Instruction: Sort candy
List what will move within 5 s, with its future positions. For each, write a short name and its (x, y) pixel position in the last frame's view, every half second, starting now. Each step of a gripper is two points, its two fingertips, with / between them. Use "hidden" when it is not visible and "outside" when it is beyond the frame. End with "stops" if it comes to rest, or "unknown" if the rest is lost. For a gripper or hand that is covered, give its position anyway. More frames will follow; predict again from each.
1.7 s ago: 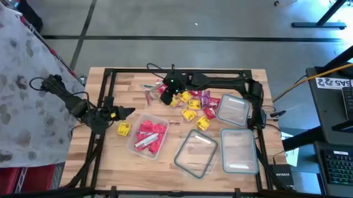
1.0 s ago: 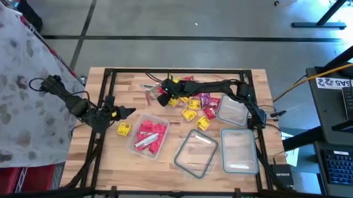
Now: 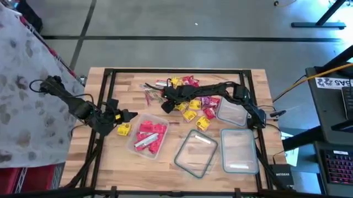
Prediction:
pink candy bar: (167, 97) (169, 102) (167, 110) (153, 133) (149, 141) stops
left gripper: (138, 113)/(138, 114) (138, 113)/(138, 115) (139, 113)/(139, 115) (143, 112)/(143, 114) (145, 111)/(145, 113) (145, 101)/(145, 103) (144, 97)/(144, 98) (141, 90)/(141, 92) (143, 87)/(143, 89) (154, 86)/(151, 90) (162, 81)/(159, 89)
right gripper: (166, 95)/(168, 98) (169, 99)/(170, 103) (168, 107)/(169, 111) (157, 127)/(160, 132) (152, 113)/(159, 117) (152, 101)/(161, 103) (152, 111)/(159, 114) (154, 122)/(160, 126) (165, 110)/(172, 113) (175, 103)/(183, 105) (178, 102)/(185, 105)

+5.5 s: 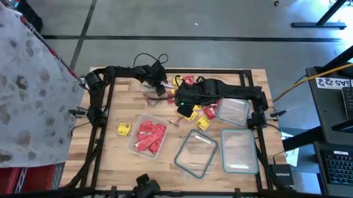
pink and white candy stick: (165, 84) (159, 88) (154, 91) (148, 95) (147, 108) (146, 123) (144, 137) stops
left gripper: (164, 81)/(162, 86) (158, 86)/(156, 90) (152, 90)/(151, 93) (147, 95)/(146, 97) (143, 110)/(143, 113) (139, 128)/(140, 130) (140, 144)/(140, 146) (140, 139)/(140, 141) (136, 136)/(139, 143) (126, 128)/(130, 142) (116, 120)/(121, 138)
right gripper: (178, 103)/(185, 106) (173, 103)/(178, 107) (169, 102)/(171, 108) (165, 102)/(164, 109) (160, 106)/(159, 113) (157, 112)/(156, 119) (157, 122)/(157, 129) (158, 123)/(157, 130) (158, 124)/(158, 131) (155, 123)/(156, 131) (152, 121)/(153, 130)

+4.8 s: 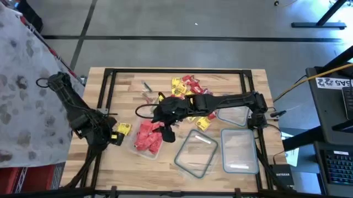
clear lid with teal rim: (196, 153) (196, 153) (194, 153) (192, 153) (190, 153) (184, 145) stops
left gripper: (117, 121)/(122, 140) (113, 118)/(119, 136) (115, 120)/(123, 137) (118, 122)/(126, 138) (120, 123)/(130, 139) (121, 123)/(131, 139) (134, 118)/(143, 131) (150, 111)/(158, 122) (138, 127)/(143, 134) (137, 139)/(140, 142) (141, 138)/(143, 140)
right gripper: (152, 122)/(153, 131) (153, 120)/(154, 130) (162, 122)/(165, 131) (171, 124)/(176, 132) (179, 126)/(188, 133) (184, 120)/(193, 126) (185, 119)/(192, 124) (185, 119)/(191, 124) (187, 122)/(194, 128) (187, 126)/(196, 132) (186, 126)/(195, 132)

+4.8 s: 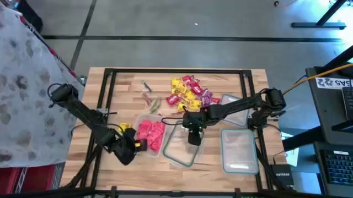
pink candy bar: (152, 139) (152, 139) (151, 139) (147, 141) (139, 147) stops
pink and white candy stick: (146, 135) (146, 135) (145, 135) (141, 137) (133, 144) stops
clear container of pink candy: (150, 135) (150, 135) (149, 135) (145, 137) (136, 143) stops
clear lid with teal rim: (183, 144) (183, 144) (183, 144) (183, 144) (183, 144) (183, 144) (183, 144) (185, 144) (186, 145) (188, 143) (189, 139)
left gripper: (141, 140)/(143, 142) (141, 135)/(142, 137) (139, 133)/(141, 135) (134, 137)/(136, 139) (125, 144)/(127, 146) (124, 134)/(130, 140) (124, 120)/(135, 131) (131, 118)/(144, 131) (138, 115)/(153, 130) (144, 112)/(160, 126) (154, 111)/(169, 124)
right gripper: (186, 126)/(195, 132) (186, 127)/(196, 133) (186, 128)/(196, 134) (186, 129)/(195, 135) (185, 129)/(195, 135) (186, 123)/(195, 129) (186, 116)/(195, 122) (184, 118)/(192, 123) (181, 120)/(189, 125) (183, 120)/(188, 123) (187, 117)/(191, 119)

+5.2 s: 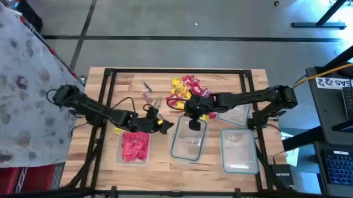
clear lid with teal rim: (189, 138) (199, 135) (195, 142) (192, 141) (188, 139) (189, 137) (190, 138) (183, 133) (182, 124) (181, 116) (178, 114)
left gripper: (158, 111)/(174, 124) (180, 129)/(182, 130) (180, 130)/(182, 131) (181, 127)/(183, 129) (183, 125)/(184, 127) (182, 125)/(183, 126) (183, 126)/(184, 128) (179, 123)/(180, 125) (169, 115)/(171, 119) (157, 110)/(160, 115) (130, 122)/(131, 125)
right gripper: (189, 116)/(192, 118) (192, 115)/(195, 117) (193, 120)/(196, 122) (192, 120)/(194, 122) (186, 118)/(190, 120) (182, 114)/(187, 118) (193, 107)/(194, 117) (199, 111)/(200, 119) (197, 110)/(198, 115) (196, 109)/(197, 112) (195, 108)/(195, 111)

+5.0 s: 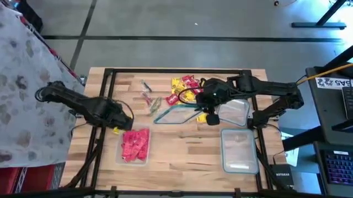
pink candy bar: (137, 148) (137, 148) (164, 149) (177, 149) (178, 150) (178, 150) (177, 149) (174, 143) (173, 137) stops
pink and white candy stick: (131, 145) (131, 145) (158, 146) (171, 145) (173, 145) (173, 145) (172, 144) (168, 140) (167, 136) stops
clear container of pink candy: (134, 144) (134, 144) (162, 145) (175, 145) (176, 146) (176, 146) (176, 145) (172, 139) (171, 134) stops
clear lid with teal rim: (178, 114) (177, 115) (176, 114) (188, 109) (202, 114) (195, 98) (188, 98) (190, 100) (190, 103) (185, 110) (175, 120)
left gripper: (130, 122)/(131, 125) (125, 138)/(127, 141) (147, 134)/(148, 137) (155, 121)/(160, 128) (156, 115)/(167, 127) (167, 118)/(172, 127) (168, 122)/(170, 127) (165, 121)/(167, 124) (162, 121)/(163, 124) (152, 106)/(156, 115) (138, 100)/(146, 107)
right gripper: (195, 108)/(195, 111) (195, 109)/(195, 111) (194, 108)/(195, 110) (195, 103)/(196, 106) (210, 110)/(210, 112) (202, 98)/(203, 100) (193, 102)/(194, 103) (193, 106)/(193, 108) (204, 109)/(205, 111) (203, 116)/(204, 118) (190, 124)/(192, 126)

